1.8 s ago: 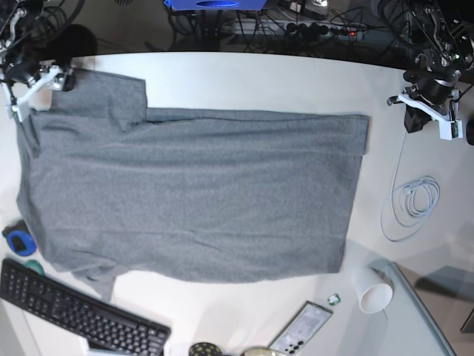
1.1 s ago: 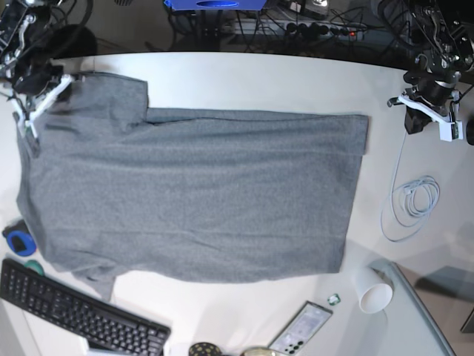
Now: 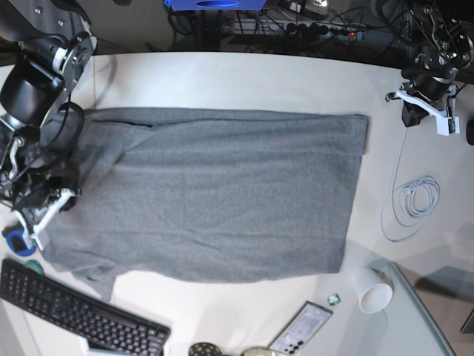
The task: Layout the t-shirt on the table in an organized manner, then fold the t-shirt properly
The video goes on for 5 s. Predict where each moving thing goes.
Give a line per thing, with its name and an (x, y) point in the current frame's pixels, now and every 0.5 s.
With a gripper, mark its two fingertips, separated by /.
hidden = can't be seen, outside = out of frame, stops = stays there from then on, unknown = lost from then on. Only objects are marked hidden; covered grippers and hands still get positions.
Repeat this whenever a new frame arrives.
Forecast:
robot's left gripper: (407, 124)/(407, 124) (406, 119)/(406, 119) (378, 104)/(377, 104) (373, 110)/(356, 111) (360, 117)/(344, 120) (355, 124)/(352, 125) (362, 159)/(361, 159) (346, 179)/(345, 179) (347, 176)/(337, 181) (387, 166)/(360, 177) (384, 119)/(361, 132)
robot's right gripper: (69, 208)/(68, 208) (73, 228)/(72, 228) (64, 201)/(34, 200) (64, 179)/(33, 179) (65, 179)/(34, 180) (65, 179)/(34, 180) (66, 179)/(34, 180) (68, 176)/(37, 177) (68, 176)/(37, 176) (34, 147)/(6, 137) (31, 138)/(5, 127)

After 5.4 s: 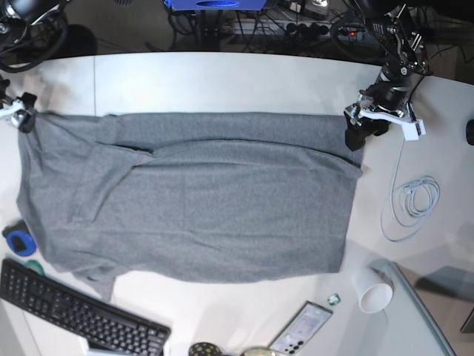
grey t-shirt: (187, 194) (187, 194) (193, 191) (195, 189) (199, 188) (199, 188) (199, 188) (199, 188) (199, 188) (202, 183) (202, 194)
robot's left gripper: (373, 129)/(351, 142) (344, 134)/(342, 135) (353, 132)/(351, 133) (357, 132)/(356, 133) (360, 133)/(358, 133) (360, 134)/(358, 134) (360, 134)/(358, 134) (360, 133)/(359, 133) (360, 132)/(358, 133) (362, 129)/(360, 130) (376, 169)/(374, 169)
robot's right gripper: (23, 132)/outside (32, 114)/(16, 95) (36, 136)/(23, 115) (37, 140)/(24, 121) (41, 134)/(26, 116) (46, 130)/(29, 115) (58, 120)/(37, 109) (57, 122)/(36, 110) (51, 121)/(41, 115) (47, 114)/(46, 113) (29, 149)/(28, 148)

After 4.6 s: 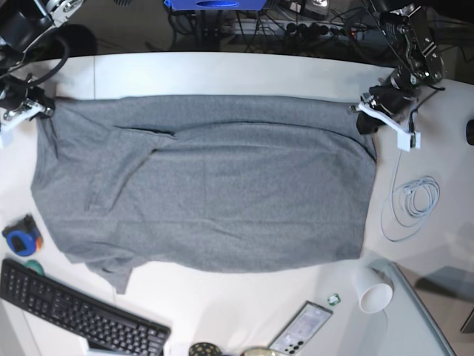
grey t-shirt: (202, 182) (202, 197) (203, 200) (205, 183) (208, 170) (208, 165) (207, 159) (206, 155) stops
robot's left gripper: (364, 132)/(362, 132) (379, 176)/(377, 176) (385, 189)/(383, 190) (370, 120)/(368, 120) (365, 109)/(363, 109) (371, 106)/(369, 107) (371, 102)/(369, 103) (371, 100)/(369, 101) (371, 95)/(369, 95) (372, 100)/(370, 100) (374, 99)/(369, 100)
robot's right gripper: (48, 115)/(47, 114) (31, 155)/(30, 155) (16, 191)/(14, 190) (32, 131)/(31, 130) (38, 121)/(37, 121) (47, 106)/(45, 105) (45, 92)/(44, 91) (45, 92)/(44, 91) (41, 87)/(39, 87) (47, 83)/(46, 83) (57, 87)/(36, 80)

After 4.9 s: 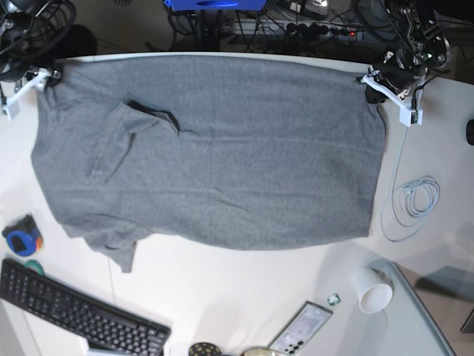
robot's left gripper: (373, 100)/(370, 100) (391, 100)/(367, 103) (410, 98)/(387, 103) (403, 123)/(403, 123) (357, 112)/(357, 112) (357, 109)/(357, 109) (357, 109)/(357, 109) (365, 120)/(365, 120) (360, 111)/(360, 111) (356, 121)/(356, 121) (366, 125)/(366, 125)
robot's right gripper: (56, 85)/(38, 79) (39, 86)/(19, 77) (33, 88)/(14, 78) (33, 125)/(9, 121) (92, 118)/(91, 118) (114, 108)/(113, 108) (121, 130)/(120, 130) (85, 131)/(84, 132) (66, 110)/(65, 110) (61, 99)/(61, 99) (53, 113)/(52, 113)

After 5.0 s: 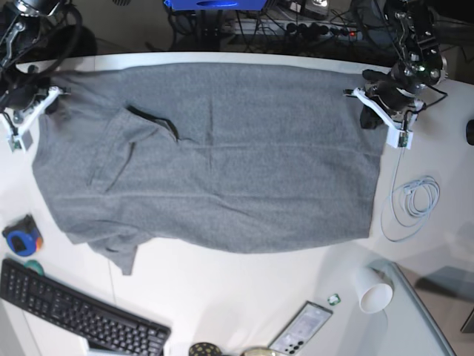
robot's left gripper: (366, 125)/(366, 125) (393, 123)/(393, 123) (394, 122)/(394, 122) (390, 117)/(390, 117) stops
robot's right gripper: (53, 113)/(52, 113) (100, 134)/(100, 134) (111, 134)/(110, 135) (111, 151)/(110, 151) (108, 183)/(108, 183) (134, 119)/(95, 124) (136, 118)/(103, 123) (144, 118)/(112, 121) (129, 124)/(126, 124) (128, 144)/(127, 144) (140, 183)/(139, 183)

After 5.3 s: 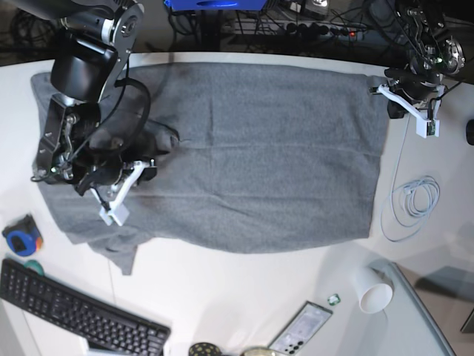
grey t-shirt: (208, 156) (208, 156) (207, 155) (203, 152) (201, 149) (201, 149) (201, 149) (201, 149) (201, 149) (201, 147) (198, 142)
robot's left gripper: (392, 115)/(392, 115) (398, 123)/(398, 123) (352, 120)/(352, 120) (348, 102)/(348, 102) (366, 156)/(366, 156) (390, 216)/(376, 219) (369, 214)/(351, 220) (365, 209)/(356, 212) (356, 212)/(356, 212) (351, 190)/(351, 190) (350, 153)/(349, 152)
robot's right gripper: (152, 177)/(151, 177) (81, 170)/(54, 172) (78, 138)/(77, 138) (69, 125)/(69, 125) (51, 159)/(50, 159) (51, 159)/(50, 159) (51, 159)/(50, 159) (51, 159)/(50, 159) (51, 159)/(51, 159) (56, 150)/(56, 151) (55, 177)/(51, 177)

